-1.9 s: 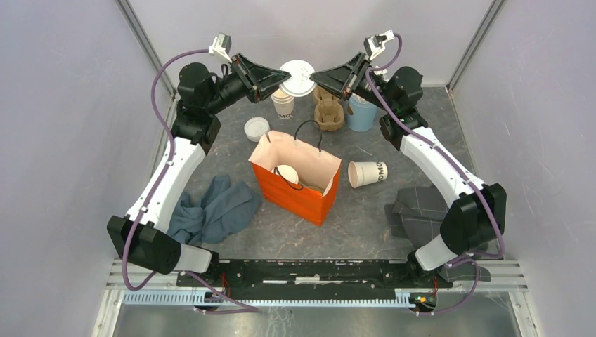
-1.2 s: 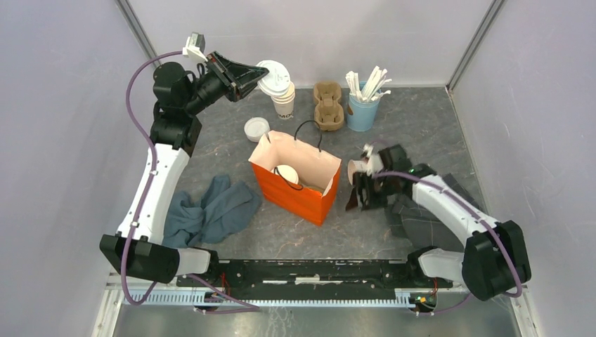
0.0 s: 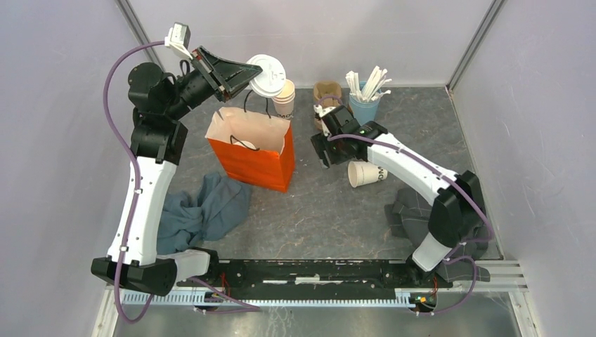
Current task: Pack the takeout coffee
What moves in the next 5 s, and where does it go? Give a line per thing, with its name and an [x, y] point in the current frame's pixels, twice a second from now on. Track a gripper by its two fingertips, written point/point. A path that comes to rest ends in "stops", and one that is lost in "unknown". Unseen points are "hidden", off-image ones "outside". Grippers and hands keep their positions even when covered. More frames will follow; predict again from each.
white plastic lid: [266, 75] [266, 82] [296, 105] [314, 121] [312, 125] [306, 126] [303, 127] [302, 126] [304, 128] [317, 152] [333, 193]
white paper cup: [367, 174] [368, 174] [348, 179] [334, 191] [332, 196] stops
robot's left gripper: [260, 70]/[260, 68] [260, 73]/[260, 72] [299, 102]/[300, 101] [311, 116]/[312, 115] [310, 118]/[311, 117] [304, 120]/[305, 119] [303, 121]/[304, 119] [304, 120]/[305, 118] [302, 120]/[305, 117] [292, 128]/[303, 119] [285, 130]/[296, 123]
robot's right gripper: [323, 164]/[341, 156] [355, 173]/[369, 161] [353, 163]/[353, 163] [343, 189]/[347, 187] [334, 143]/[357, 129] [320, 127]/[341, 113] [299, 131]/[318, 120] [295, 132]/[315, 120] [296, 129]/[314, 119] [315, 157]/[333, 146] [324, 198]/[341, 184]

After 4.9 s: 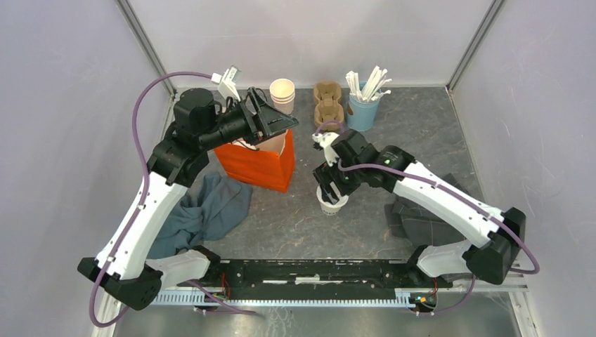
robot's left gripper: [286, 128]/[297, 121] [284, 135]/[295, 128] [286, 136]/[297, 130] [288, 137]/[299, 131] [312, 162]/[324, 160] [321, 190]/[331, 191] [320, 195]/[331, 196] [316, 198]/[325, 199] [319, 193]/[327, 194] stops
robot's right gripper: [325, 197]/[342, 183] [326, 198]/[343, 183] [324, 197]/[341, 183] [323, 199]/[342, 183] [342, 175]/[364, 164] [345, 191]/[355, 190] [343, 192]/[351, 191] [342, 192]/[349, 192] [341, 187]/[348, 187] stops

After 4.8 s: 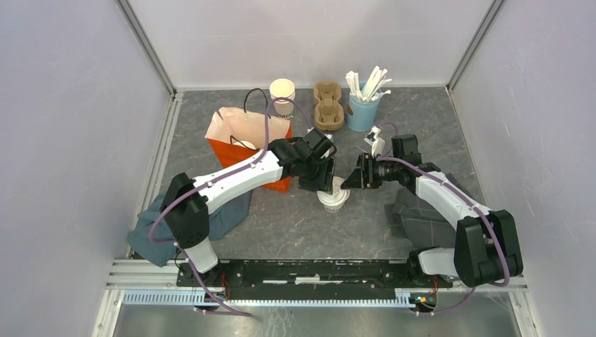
robot's left gripper: [317, 190]/[331, 192] [317, 190]/[333, 190] [326, 182]/[340, 182] [322, 185]/[338, 185] [319, 184]/[333, 184] [322, 179]/[329, 179] [323, 181]/[328, 181] [320, 186]/[324, 186] stops
robot's right gripper: [341, 186]/[349, 186] [341, 185]/[349, 185] [341, 184]/[348, 184] [343, 184]/[349, 184] [343, 184]/[348, 185] [342, 180]/[352, 179] [340, 185]/[348, 185] [341, 190]/[347, 191] [342, 191]/[348, 192] [334, 175]/[342, 176] [337, 179]/[346, 182]

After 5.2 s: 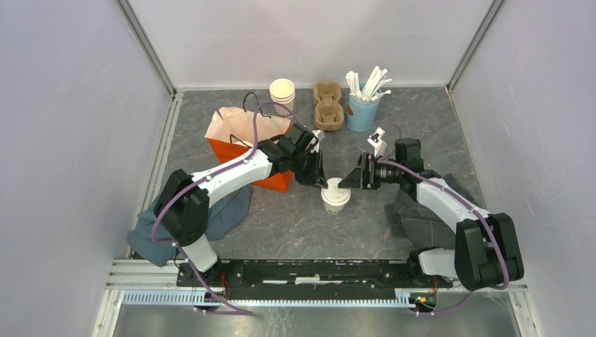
robot's left gripper: [323, 187]/[326, 187] [323, 187]/[326, 187] [324, 187]/[326, 187] [315, 186]/[331, 186] [314, 193]/[326, 193] [317, 196]/[324, 197] [311, 197]/[323, 197] [319, 171]/[334, 173] [306, 161]/[321, 165] [303, 160]/[318, 163] [300, 158]/[316, 161]
robot's right gripper: [339, 185]/[348, 186] [341, 180]/[353, 179] [329, 186]/[346, 170] [336, 190]/[353, 180] [338, 188]/[351, 185] [339, 195]/[348, 193] [340, 189]/[353, 186] [334, 184]/[351, 173] [330, 195]/[345, 176] stops

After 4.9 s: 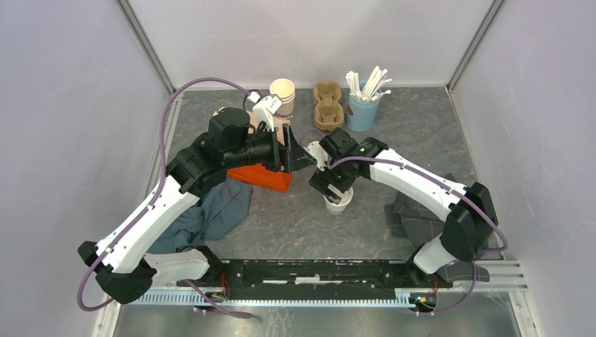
white plastic lid: [338, 193] [338, 193] [338, 193] [342, 188] [345, 184] [339, 173] [333, 162] [313, 159] [292, 157] hidden hidden
white paper cup: [337, 197] [337, 197] [337, 197] [340, 192] [343, 186] [336, 174] [328, 162] [306, 161] [283, 159] hidden hidden
orange paper bag: [252, 150] [252, 150] [252, 150] [252, 150] [252, 150] [253, 149] [253, 149] [262, 152] [271, 154] [275, 157] [281, 160]
lidded coffee cup: hidden hidden hidden hidden [245, 152] [245, 151] [246, 151] [253, 153] [261, 154] hidden hidden
robot's left gripper: [300, 158]/[316, 161] [298, 156]/[314, 159] [296, 152]/[311, 154] [261, 123]/[280, 118] [203, 124]/[222, 114] [214, 129]/[229, 123] [224, 121]/[224, 121] [232, 118]/[232, 118] [244, 129]/[244, 129] [247, 135]/[247, 135] [248, 138]/[248, 138]
robot's right gripper: [330, 200]/[342, 180] [331, 200]/[343, 179] [331, 199]/[343, 180] [331, 193]/[344, 175] [337, 187]/[352, 171] [335, 180]/[350, 163] [330, 165]/[345, 146] [316, 152]/[328, 132] [291, 164]/[302, 142] [290, 173]/[302, 148] [285, 182]/[292, 157]

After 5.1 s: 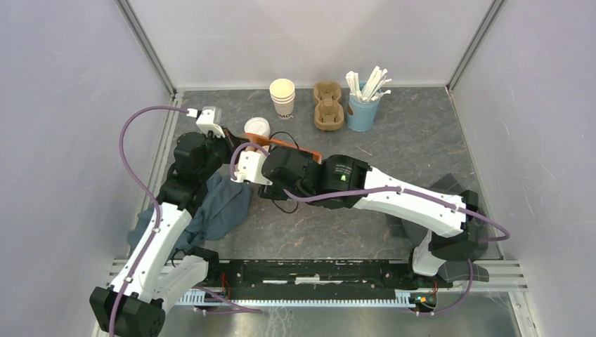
robot's left gripper: [248, 140]/[248, 140] [249, 146]/[249, 146] [250, 149]/[250, 149] [251, 155]/[251, 155] [250, 159]/[250, 159] [248, 156]/[248, 156] stops
robot's right gripper: [284, 182]/[290, 158] [281, 191]/[286, 167] [290, 193]/[295, 170] [294, 185]/[299, 163] [291, 178]/[295, 155] [296, 185]/[299, 161] [296, 172]/[296, 150] [298, 171]/[295, 149] [296, 173]/[296, 150] [294, 177]/[298, 153] [354, 180]/[370, 163]

